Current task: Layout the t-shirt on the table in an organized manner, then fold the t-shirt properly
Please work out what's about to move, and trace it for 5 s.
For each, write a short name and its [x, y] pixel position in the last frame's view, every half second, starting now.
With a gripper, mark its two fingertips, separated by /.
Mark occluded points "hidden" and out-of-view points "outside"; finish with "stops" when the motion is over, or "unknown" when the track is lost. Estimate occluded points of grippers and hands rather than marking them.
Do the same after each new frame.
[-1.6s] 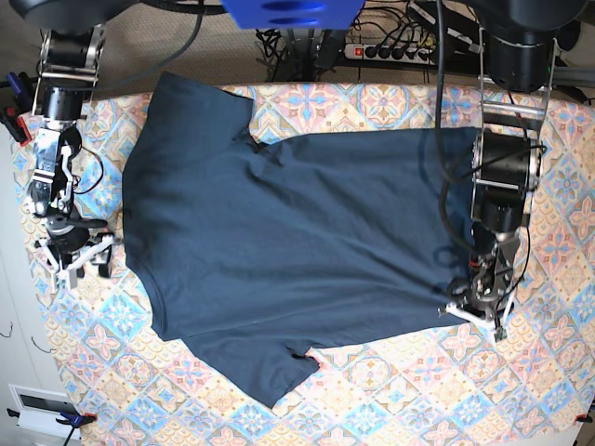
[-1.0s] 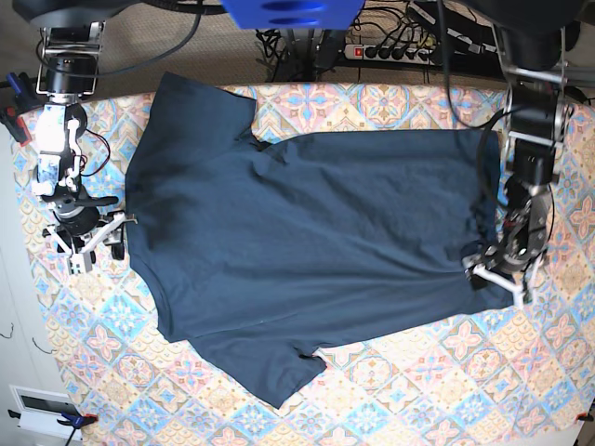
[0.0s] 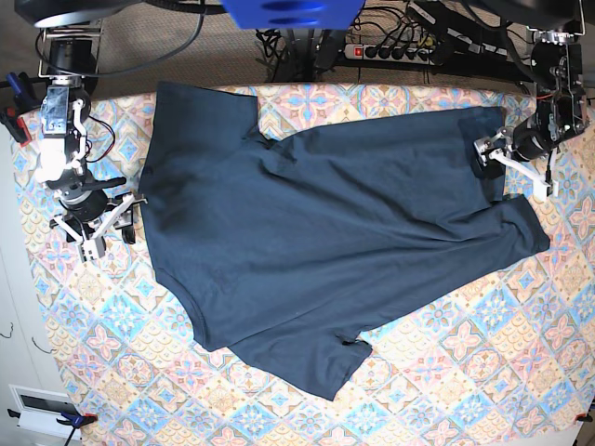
dark blue t-shirt: [309, 229] [309, 229] [309, 229] [309, 229] [309, 229] [309, 230] [307, 234] [305, 238] [314, 229] [324, 219] [329, 214]
robot's left gripper: [512, 154]/[474, 167] [502, 109]/[462, 116] [468, 173]/[468, 173] [521, 130]/[506, 135] [514, 111]/[480, 117] [500, 111]/[477, 113] [463, 174]/[462, 175] [518, 172]/[517, 172] [522, 127]/[522, 128] [519, 96]/[518, 96] [521, 81]/[520, 81]
robot's right gripper: [132, 232]/[108, 236] [133, 236]/[109, 241] [136, 222]/[112, 227] [135, 226]/[111, 232] [136, 226]/[112, 232] [136, 226]/[112, 232] [135, 227]/[111, 233] [178, 186]/[156, 197] [150, 162]/[127, 171] [170, 124]/[149, 136] [155, 132]/[154, 132]

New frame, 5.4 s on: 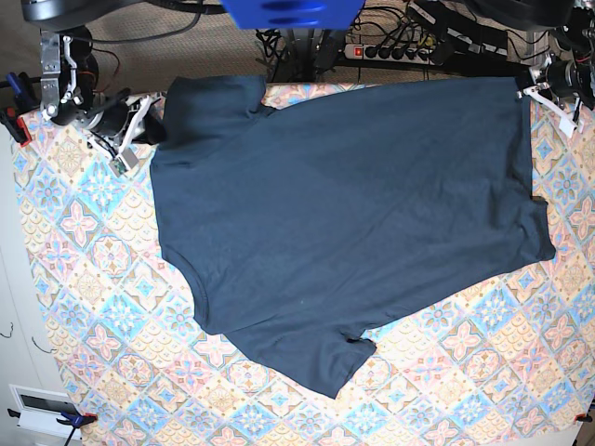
dark blue t-shirt: [332, 210] [334, 220] [359, 250] [361, 253] [362, 251] [362, 251] [362, 251] [369, 244] [374, 241] stops
robot's left gripper: [519, 80]/[519, 80] [512, 103]/[512, 103] [534, 129]/[533, 129] [548, 161]/[547, 162] [527, 168]/[525, 171] [526, 117]/[506, 139] [511, 137]/[498, 164] [520, 150]/[519, 150] [522, 149]/[521, 149] stops
robot's right gripper: [161, 129]/[161, 129] [147, 156]/[146, 156] [155, 227]/[155, 227] [185, 258]/[185, 259] [202, 265]/[193, 269] [184, 216]/[169, 223] [187, 215]/[172, 222] [174, 192]/[159, 198] [181, 175]/[163, 179] [208, 199]/[190, 202] [214, 197]/[207, 197]

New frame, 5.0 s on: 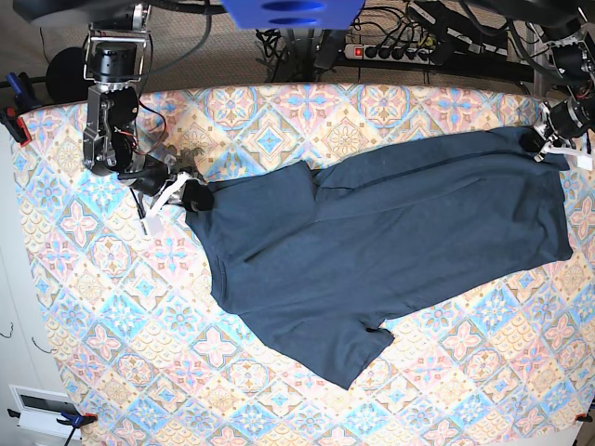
dark blue t-shirt: [376, 239] [363, 240] [324, 206] [332, 187] [333, 182] stops
robot's left gripper: [521, 144]/[521, 145] [504, 149]/[503, 149] [498, 143]/[497, 143] [515, 122]/[514, 122] [514, 116]/[511, 117] [516, 115]/[510, 117] [528, 101]/[504, 110] [555, 126]/[529, 150] [556, 173]/[535, 202] [566, 212]/[537, 241] [545, 213]/[517, 235]
robot's right gripper: [214, 197]/[207, 197] [182, 206]/[181, 206] [147, 142]/[146, 142] [153, 114]/[152, 114] [152, 108]/[152, 108] [151, 108]/[151, 108] [151, 108]/[150, 108] [155, 107]/[146, 110] [130, 129]/[115, 133] [140, 198]/[125, 202] [149, 207]/[134, 213]

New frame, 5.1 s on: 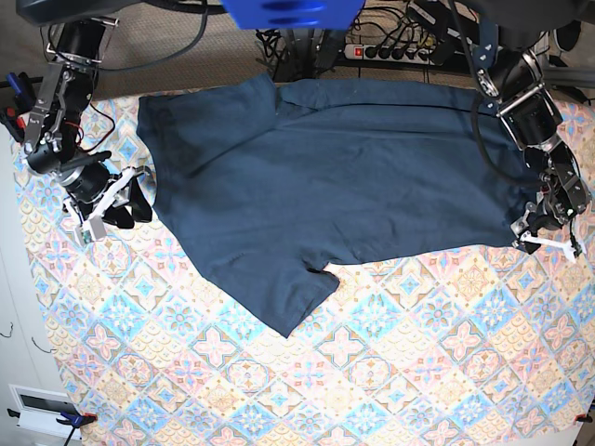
dark blue t-shirt: [332, 179] [332, 179] [332, 179] [332, 179] [332, 179] [333, 179] [334, 179] [334, 179] [334, 179] [330, 182] [320, 188]
robot's left gripper: [545, 215]/[521, 235] [522, 229]/[512, 236] [520, 239]/[519, 239] [522, 236]/[520, 237] [522, 237]/[521, 237] [522, 237]/[521, 238] [522, 236]/[521, 237] [522, 237]/[521, 237] [522, 236]/[521, 237] [522, 237]/[521, 237] [516, 236]/[515, 237]
robot's right gripper: [150, 207]/[135, 213] [151, 207]/[136, 213] [167, 236]/[151, 245] [202, 247]/[189, 257] [196, 263]/[183, 271] [232, 257]/[219, 266] [221, 265]/[208, 275] [220, 253]/[208, 260] [223, 252]/[207, 262] [228, 251]/[227, 252] [179, 268]/[178, 268]

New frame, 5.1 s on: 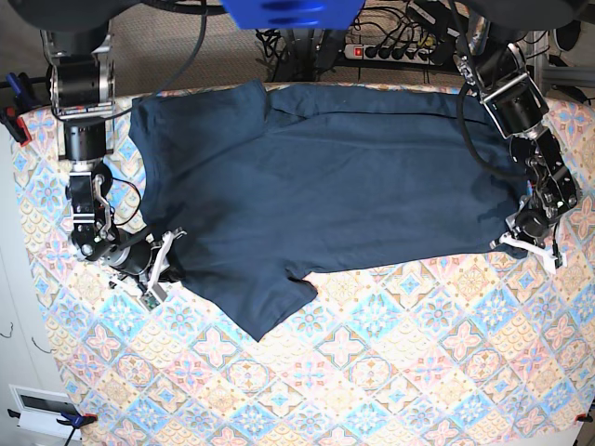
dark blue t-shirt: [318, 190] [318, 171] [310, 155] [303, 142] stops
robot's left gripper: [513, 239]/[512, 239] [525, 219]/[524, 220] [519, 188]/[518, 189] [515, 155]/[514, 155] [522, 148]/[511, 152] [539, 173]/[518, 182] [468, 199]/[439, 198] [455, 194]/[454, 194] [483, 198]/[479, 198] [488, 191]/[465, 191] [488, 181]/[487, 181]
robot's right gripper: [178, 266]/[177, 267] [162, 238]/[161, 239] [136, 203]/[134, 204] [127, 171]/[125, 172] [134, 157]/[126, 163] [116, 179]/[103, 187] [173, 221]/[161, 231] [252, 118]/[246, 131] [254, 122]/[248, 135] stops

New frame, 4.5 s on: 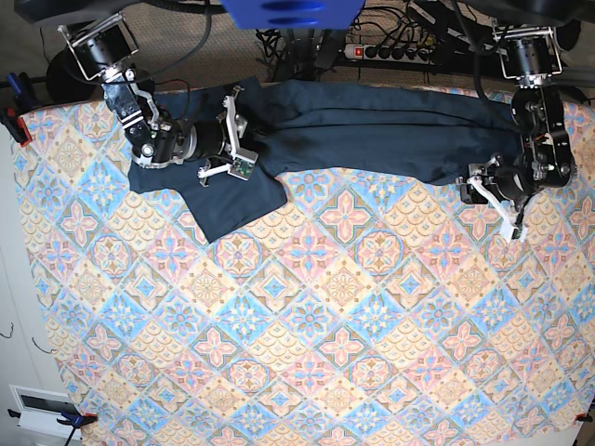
robot's left gripper: [488, 191]/[465, 191] [488, 181]/[487, 181] [538, 182]/[537, 183] [485, 196]/[458, 198] [458, 183]/[455, 183] [502, 187]/[502, 187] [495, 183]/[492, 183] [487, 175]/[465, 172] [471, 167]/[462, 164] [500, 173]/[498, 173] [531, 177]/[509, 174]

